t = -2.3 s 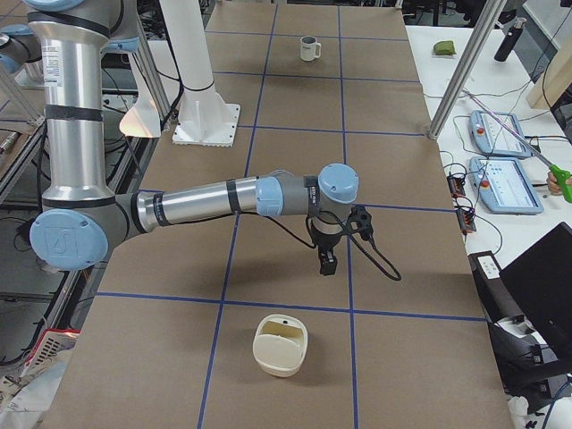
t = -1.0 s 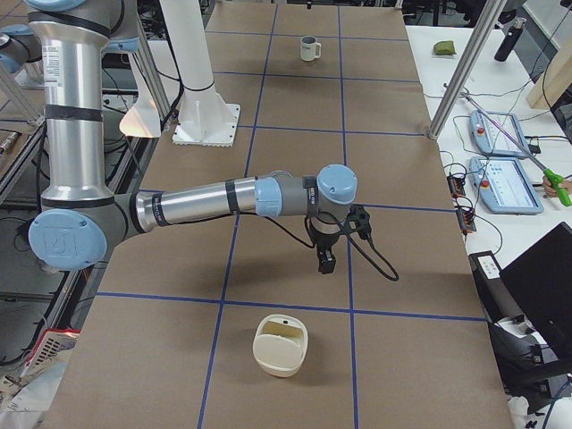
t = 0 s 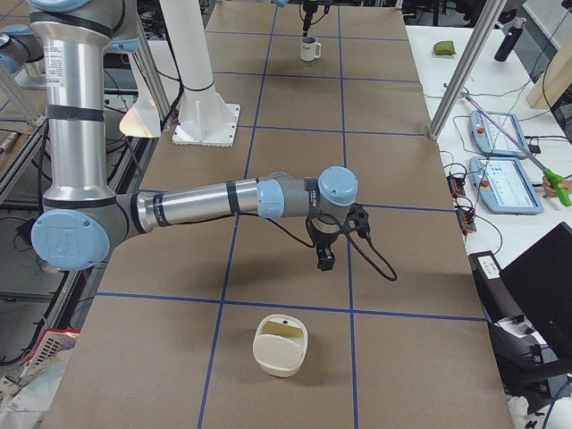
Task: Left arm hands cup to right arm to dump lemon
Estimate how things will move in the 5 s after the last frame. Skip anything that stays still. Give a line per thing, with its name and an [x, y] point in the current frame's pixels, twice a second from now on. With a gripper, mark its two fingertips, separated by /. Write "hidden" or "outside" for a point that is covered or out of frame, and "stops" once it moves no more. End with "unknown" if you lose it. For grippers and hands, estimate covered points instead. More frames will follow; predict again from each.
white mug: [309, 48] [309, 48] [310, 49] [313, 50] [321, 50] [327, 50] [332, 55] [337, 63] [344, 75] [339, 83] [331, 90]
robot's left gripper: [308, 29]/[305, 38] [309, 33]/[306, 41] [308, 39]/[308, 40] [311, 39]/[310, 39] [318, 40]/[318, 40] [323, 38]/[323, 38] [326, 39]/[327, 40] [331, 51]/[331, 52] [338, 60]/[339, 61] [334, 72]/[335, 73] [324, 79]/[324, 80]
robot's right gripper: [313, 238]/[321, 266] [313, 237]/[321, 265] [312, 235]/[320, 263] [312, 222]/[320, 250] [320, 199]/[334, 222] [327, 173]/[340, 193] [326, 145]/[337, 164] [317, 123]/[328, 137] [301, 100]/[311, 112] [297, 93]/[304, 106] [302, 96]/[307, 111]

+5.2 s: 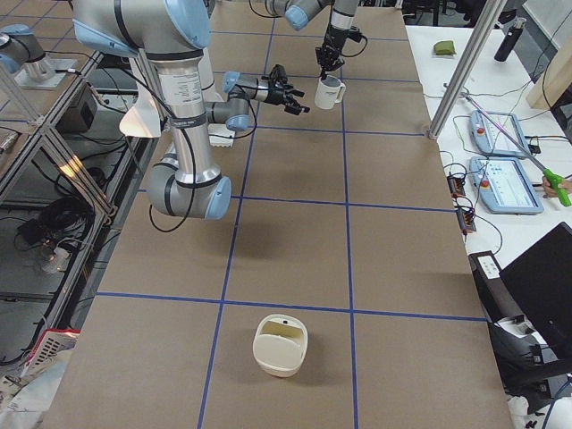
white mug: [328, 93] [326, 95] [324, 97] [323, 97] [323, 97] [323, 98] [323, 111] [324, 123] [323, 150] [321, 203] [315, 246]
yellow lemon: hidden hidden hidden hidden hidden hidden hidden hidden [321, 148] [319, 203] [317, 235]
robot's left gripper: [321, 81]/[322, 81] [318, 84]/[319, 85] [316, 85]/[317, 85] [315, 85]/[315, 86] [315, 85]/[315, 86] [315, 85]/[315, 86] [316, 73]/[325, 79] [327, 53]/[344, 60] [332, 51]/[349, 58] [334, 53]/[351, 60] [335, 56]/[351, 63]
robot's right gripper: [304, 97]/[309, 111] [310, 98]/[315, 112] [313, 98]/[317, 112] [314, 99]/[319, 112] [316, 99]/[321, 113] [317, 101]/[321, 113] [317, 102]/[321, 114] [318, 106]/[322, 121] [320, 142]/[323, 159] [317, 189]/[318, 211] [316, 243]/[315, 269]

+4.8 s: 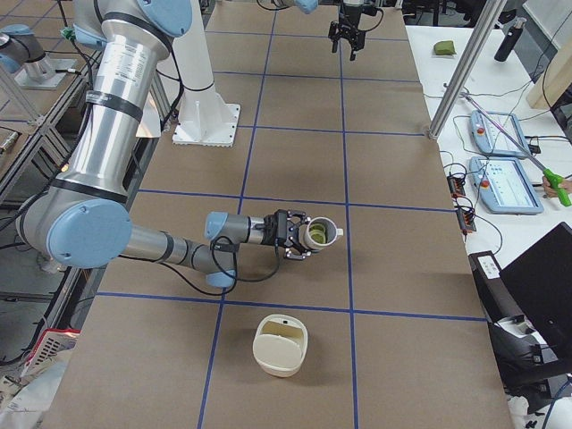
white mug: [319, 234] [308, 262] [298, 290] [289, 298] [289, 298] [292, 297] [293, 297] [292, 300] [291, 302] [301, 289] [324, 253]
yellow lemon: [317, 235] hidden hidden hidden hidden hidden hidden hidden [281, 337] stops
robot's left gripper: [335, 54]/[351, 61] [335, 57]/[352, 65] [334, 61]/[350, 70] [333, 62]/[349, 70] [335, 61]/[350, 69] [338, 57]/[354, 65] [343, 49]/[360, 56] [345, 46]/[362, 51] stops
robot's right gripper: [318, 222]/[319, 246] [307, 261]/[303, 288] [299, 275]/[290, 299] [294, 280]/[284, 298] [296, 281]/[286, 292] [303, 282]/[293, 285] [302, 286]/[293, 284] [299, 294]/[290, 287] [299, 296]/[290, 286] [310, 281]/[300, 275] [337, 241]/[324, 246]

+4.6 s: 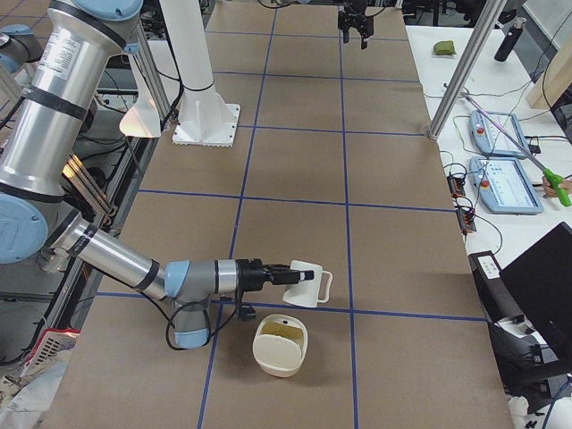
white mug: [305, 284] [332, 239] [360, 194] [376, 156] [360, 136] [345, 117] [337, 104] [336, 97] [335, 90] stops
robot's left gripper: [347, 45]/[363, 50] [349, 45]/[364, 51] [352, 45]/[366, 52] [355, 44]/[370, 52] [359, 42]/[372, 50] [353, 43]/[366, 52] [335, 57]/[347, 68] [329, 65]/[338, 76] [329, 67]/[337, 77] stops
robot's right gripper: [317, 271]/[306, 268] [344, 224]/[330, 233] [374, 171]/[359, 190] [377, 140]/[369, 163] [351, 119]/[349, 138] [337, 114]/[337, 128] [334, 102]/[334, 113] [333, 94]/[333, 105] [333, 90]/[333, 102] stops

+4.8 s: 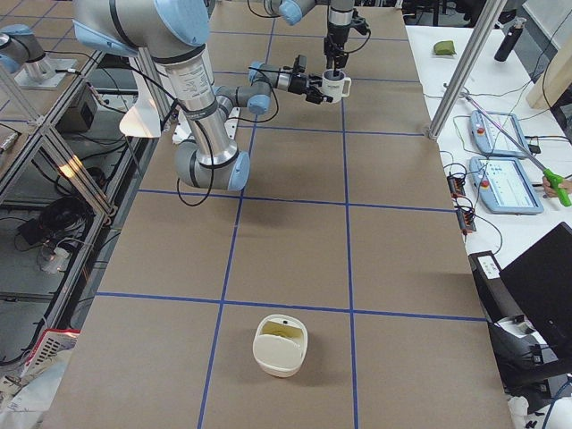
white mug: [334, 87] [335, 87] [336, 87] [337, 87] [338, 83] [340, 79] [336, 70] [328, 58] [319, 45] [312, 42] [309, 44]
robot's left gripper: [329, 70]/[335, 77] [328, 72]/[334, 78] [327, 74]/[331, 79] [327, 75]/[330, 79] [328, 76]/[329, 77] [332, 70]/[332, 70] [332, 55]/[333, 56] [318, 46]/[318, 46] [317, 35]/[317, 35] [311, 31]/[311, 31] [309, 35]/[309, 36]
robot's right gripper: [333, 89]/[332, 101] [333, 89]/[332, 101] [334, 90]/[334, 101] [335, 90]/[335, 102] [335, 90]/[334, 102] [327, 101]/[327, 113] [328, 109]/[329, 122] [348, 120]/[351, 135] [362, 151]/[368, 169] [356, 192]/[365, 214] [347, 217]/[361, 240]

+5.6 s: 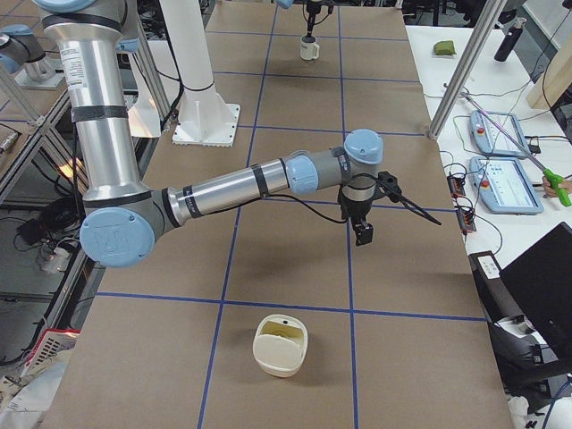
robot's left gripper: [309, 37]/[309, 38] [314, 25]/[313, 31] [323, 1]/[321, 8] outside outside outside outside stops
robot's right gripper: [345, 220]/[359, 243] [345, 221]/[358, 246] [335, 242]/[344, 270] [319, 258]/[325, 287] [325, 253]/[328, 282] [323, 252]/[325, 281] [317, 241]/[319, 270] [323, 238]/[326, 266] stops

